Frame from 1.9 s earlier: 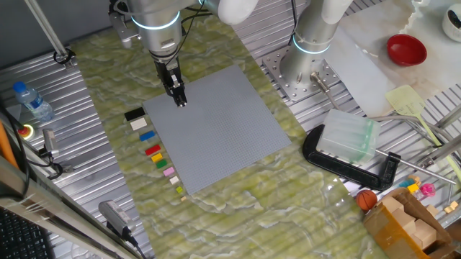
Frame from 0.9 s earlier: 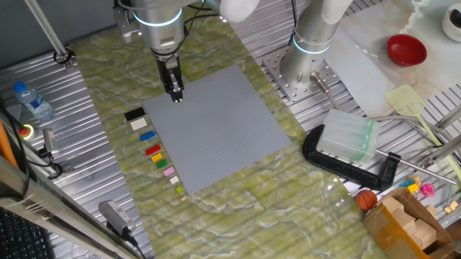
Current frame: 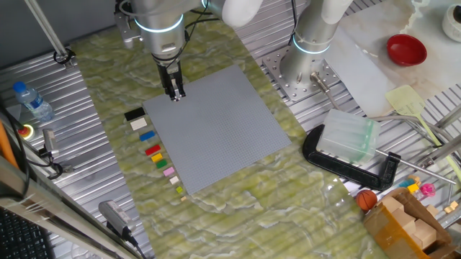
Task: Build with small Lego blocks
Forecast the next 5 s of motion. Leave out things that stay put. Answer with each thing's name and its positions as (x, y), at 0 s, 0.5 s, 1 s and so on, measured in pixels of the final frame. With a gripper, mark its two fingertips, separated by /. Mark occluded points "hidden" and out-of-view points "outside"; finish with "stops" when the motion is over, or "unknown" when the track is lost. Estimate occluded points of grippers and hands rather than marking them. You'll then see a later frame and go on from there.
gripper: (175, 100)/(175, 100) (169, 105)/(169, 105) (162, 113)/(162, 113) (160, 118)/(160, 118) (155, 124)/(155, 124) (156, 125)/(156, 125) (156, 125)/(156, 125) (155, 126)/(155, 126) (156, 128)/(154, 124) (153, 135)/(151, 130) (151, 144)/(146, 135)

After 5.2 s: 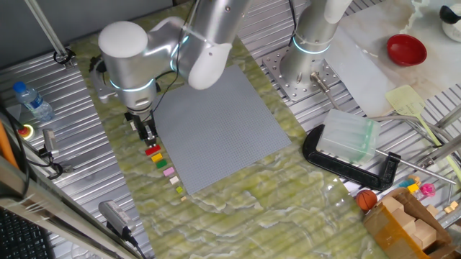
black ladle: (451, 14) (450, 14) (448, 11) (448, 10) (446, 10) (443, 11) (440, 15) (438, 18) (436, 19) (435, 27) (434, 32)
gripper: (151, 145)/(146, 135) (152, 148)/(149, 140) (151, 149)/(149, 144) (152, 151)/(150, 146) (154, 152)/(151, 147) (154, 153)/(152, 148) (154, 153)/(152, 148) (154, 153)/(151, 148) (153, 149)/(150, 145) (149, 145)/(146, 141) (140, 131)/(135, 122)

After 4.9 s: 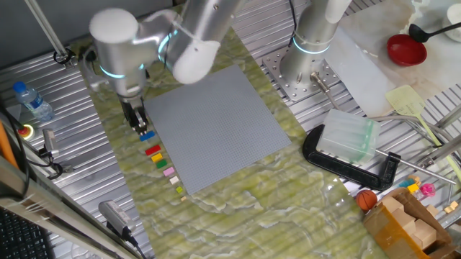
black ladle: (434, 32) (433, 35) (432, 40) (430, 42) (428, 44) stops
gripper: (141, 134)/(136, 126) (138, 118)/(133, 110) (136, 115)/(131, 106) (133, 118)/(129, 110) (134, 118)/(130, 109) stops

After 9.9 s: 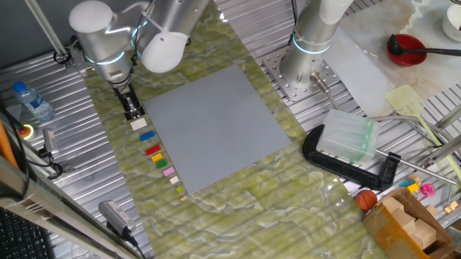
black Lego plate: (135, 114) (134, 112) (136, 109) (142, 105) (149, 102) (152, 102) stops
gripper: (137, 117)/(135, 111) (137, 116)/(134, 110) (137, 113)/(135, 107) (145, 108)/(142, 102) (155, 104)/(151, 98) stops

